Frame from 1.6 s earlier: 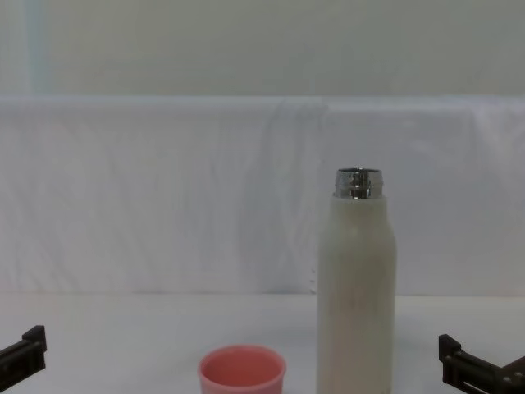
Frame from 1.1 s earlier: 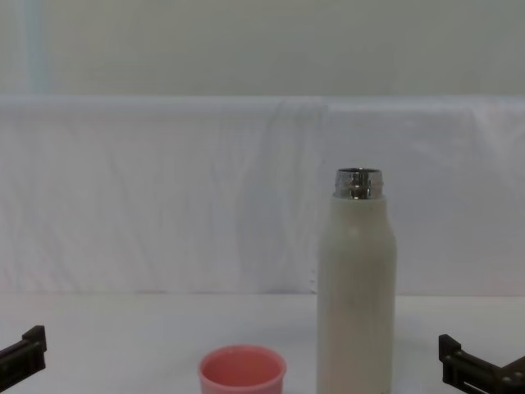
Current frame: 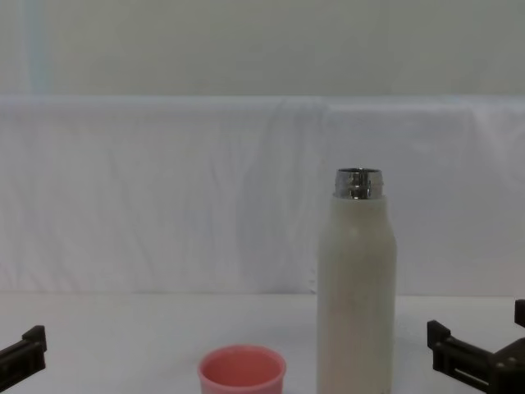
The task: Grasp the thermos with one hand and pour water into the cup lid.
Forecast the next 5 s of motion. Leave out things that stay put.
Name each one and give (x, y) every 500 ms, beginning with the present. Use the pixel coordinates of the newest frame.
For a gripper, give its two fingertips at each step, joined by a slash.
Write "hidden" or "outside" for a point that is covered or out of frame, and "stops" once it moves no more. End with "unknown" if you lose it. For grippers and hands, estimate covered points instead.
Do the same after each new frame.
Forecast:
robot's right gripper: (430, 321)/(515, 305) (418, 312)/(495, 303) (390, 320)/(461, 311) (372, 315)/(439, 305) (358, 302)/(424, 292) (341, 292)/(405, 281) (333, 283)/(396, 272) (326, 278)/(389, 268) (317, 277)/(380, 267) (309, 277)/(372, 267) (305, 276)/(368, 266)

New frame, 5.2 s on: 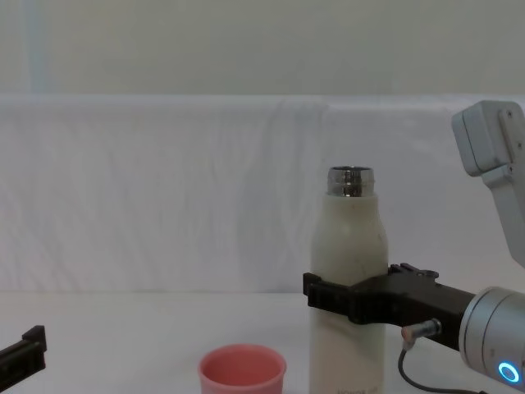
white thermos bottle: (348, 298) (348, 298) (353, 294) (376, 286) (409, 282) (409, 294) (401, 302) (396, 306) (392, 310) (387, 314) (383, 320)
robot's right gripper: (305, 276)/(367, 266) (306, 276)/(366, 266) (308, 275)/(367, 265) (329, 264)/(391, 246) (359, 276)/(418, 241) (356, 299)/(407, 248) (349, 314)/(391, 253) (344, 334)/(378, 266) (344, 344)/(371, 270) (345, 342)/(366, 267) (344, 353)/(360, 275)

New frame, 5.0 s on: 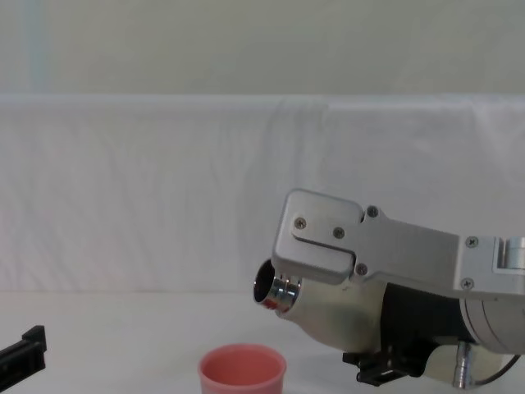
robot's right gripper: (344, 353)/(360, 275) (348, 357)/(362, 278) (349, 360)/(358, 279) (350, 360)/(357, 278) (350, 360)/(355, 278) (350, 359)/(352, 277) (350, 359)/(351, 276) (352, 357)/(351, 274) (352, 354)/(348, 271) stops

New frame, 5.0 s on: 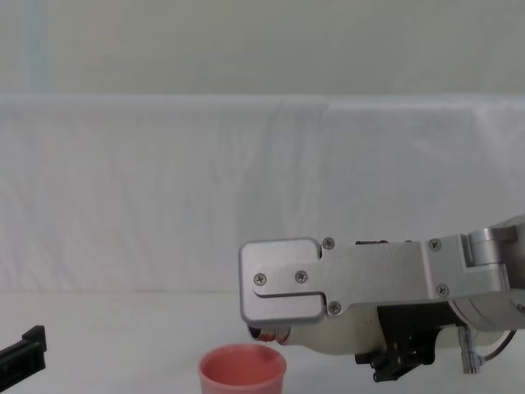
white thermos bottle: (381, 314) (380, 312) (379, 310) (379, 308) (381, 306) (379, 305) (378, 304) (377, 305) (380, 299) (384, 287) (394, 275)
robot's right gripper: (355, 354)/(349, 271) (355, 355)/(347, 272) (355, 351)/(346, 269) (357, 349)/(346, 268) (360, 347)/(348, 266) (359, 346)/(345, 265) (358, 345)/(344, 265) (358, 347)/(343, 267) (358, 345)/(344, 265) (358, 332)/(351, 251) (360, 303)/(376, 223)

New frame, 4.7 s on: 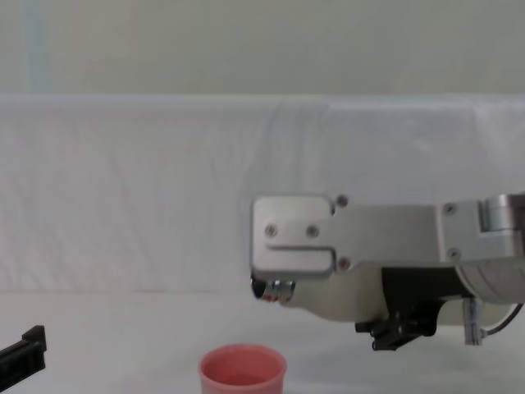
white thermos bottle: (386, 282) (399, 271) (413, 259) (416, 250) (397, 248) (368, 254) (341, 266) (334, 279) (332, 285) (333, 291) (334, 295)
robot's right gripper: (356, 322)/(357, 241) (364, 292)/(391, 216) (375, 274)/(423, 213) (367, 243)/(428, 206) (355, 235)/(415, 216) (324, 230)/(382, 221) (300, 243)/(357, 236) (295, 255)/(352, 247) (293, 260)/(350, 253) (293, 270)/(351, 262) (292, 270)/(352, 261)

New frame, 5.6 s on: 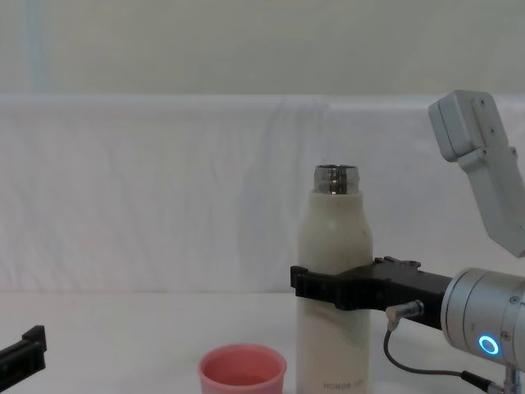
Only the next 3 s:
robot's right gripper: (292, 269)/(352, 261) (292, 270)/(352, 261) (297, 269)/(358, 261) (316, 273)/(379, 266) (340, 279)/(406, 270) (330, 317)/(400, 299) (296, 341)/(365, 322)

